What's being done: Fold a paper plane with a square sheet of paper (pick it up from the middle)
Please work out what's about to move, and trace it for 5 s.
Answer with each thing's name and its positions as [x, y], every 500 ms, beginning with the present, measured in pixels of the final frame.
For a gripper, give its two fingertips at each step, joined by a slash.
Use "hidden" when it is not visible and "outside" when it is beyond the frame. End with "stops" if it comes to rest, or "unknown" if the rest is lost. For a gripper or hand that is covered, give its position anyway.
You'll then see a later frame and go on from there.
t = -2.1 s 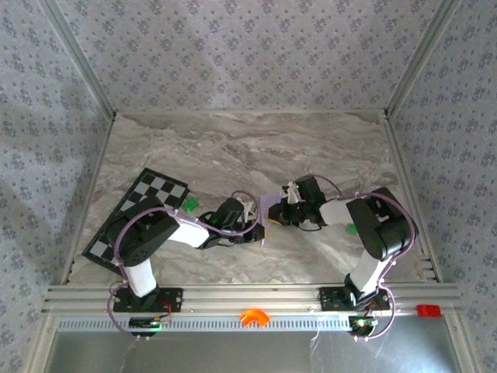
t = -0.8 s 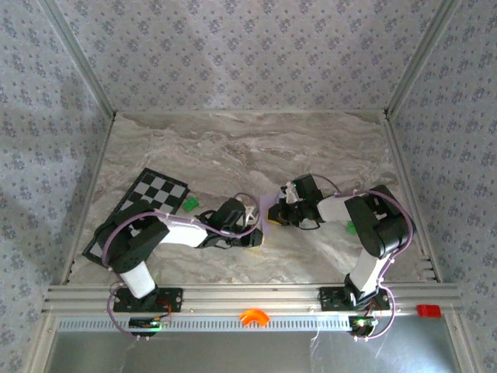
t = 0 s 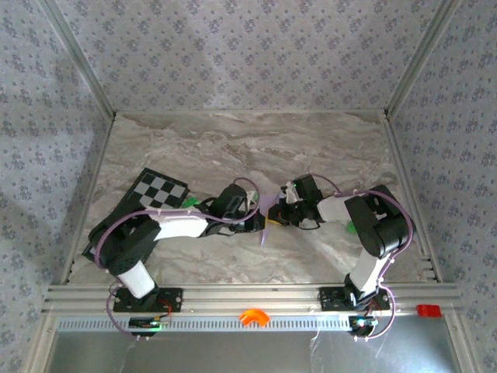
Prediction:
robot's left gripper: [265, 224]/[266, 224] [273, 227]/[273, 227] [268, 234]/[268, 234] [263, 239]/[263, 239] [275, 232]/[275, 232] [266, 245]/[267, 245] [256, 248]/[257, 248] [265, 225]/[266, 225] [264, 229]/[264, 229] [261, 232]/[261, 232] [261, 232]/[262, 232]
robot's right gripper: [267, 219]/[268, 219] [267, 219]/[268, 219] [267, 219]/[268, 219] [267, 219]/[268, 219] [267, 219]/[268, 219] [267, 219]/[268, 219] [267, 219]/[268, 219] [264, 221]/[265, 221] [264, 220]/[265, 221] [274, 210]/[275, 211] [265, 220]/[265, 220]

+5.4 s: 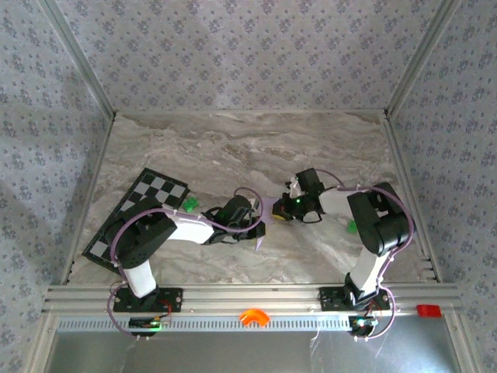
purple folded paper: [267, 217] [268, 217] [268, 217] [268, 217] [269, 219] [267, 222] [268, 222] [267, 221] [263, 219] [260, 220] [256, 221]
robot's left gripper: [264, 231]/[264, 231] [265, 231]/[265, 231] [265, 231]/[265, 231] [265, 231]/[265, 231] [266, 234]/[266, 234] [251, 216]/[256, 215] [256, 222]/[262, 221] [259, 223]/[264, 222] [260, 220]/[260, 220] [252, 216]/[252, 216] [247, 217]/[252, 217]
robot's right gripper: [272, 214]/[273, 214] [280, 204]/[281, 204] [285, 191]/[285, 191] [277, 205]/[278, 205] [290, 188]/[292, 189] [282, 216]/[287, 218] [278, 223]/[283, 225] [278, 226]/[281, 228] [276, 223]/[282, 226] [264, 214]/[272, 218] [261, 221]/[263, 222]

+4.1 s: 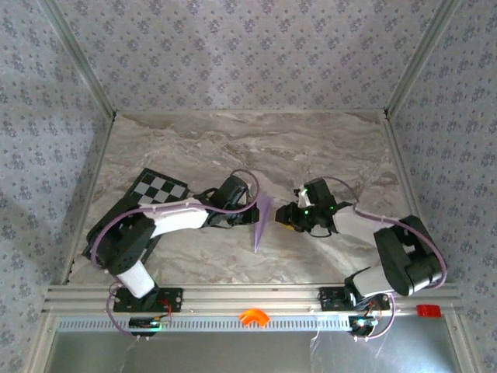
purple folded paper: [262, 218] [259, 220] [256, 221] [256, 221] [256, 221] [256, 221] [256, 221] [252, 217] [250, 218] stops
robot's left gripper: [258, 217]/[258, 217] [252, 216]/[252, 216] [247, 218]/[252, 218] [247, 220]/[256, 220] [248, 224]/[256, 224] [250, 226]/[255, 226] [251, 229]/[255, 229] [250, 220]/[250, 220] [244, 222]/[245, 223] [242, 224]/[245, 224] [242, 224]/[250, 225]
robot's right gripper: [275, 220]/[282, 223] [262, 216]/[271, 220] [261, 221]/[262, 221] [261, 221]/[262, 222] [261, 220]/[262, 221] [261, 221]/[262, 221] [261, 220]/[263, 221] [270, 212]/[276, 216] [286, 218]/[293, 223] stops

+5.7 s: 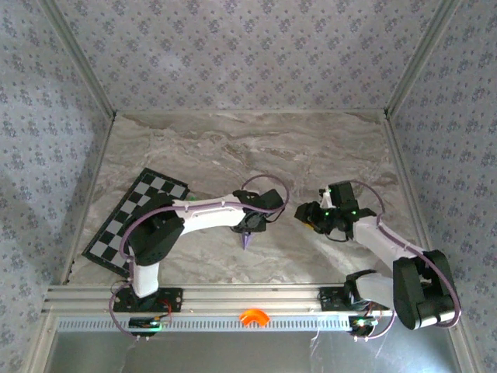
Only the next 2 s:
robot's left gripper: [242, 223]/[254, 223] [234, 209]/[251, 209] [146, 200]/[174, 193] [129, 195]/[157, 188] [140, 181]/[167, 178]
robot's right gripper: [296, 216]/[303, 221] [311, 203]/[322, 209] [342, 190]/[362, 195] [332, 180]/[352, 181] [331, 179]/[357, 180]

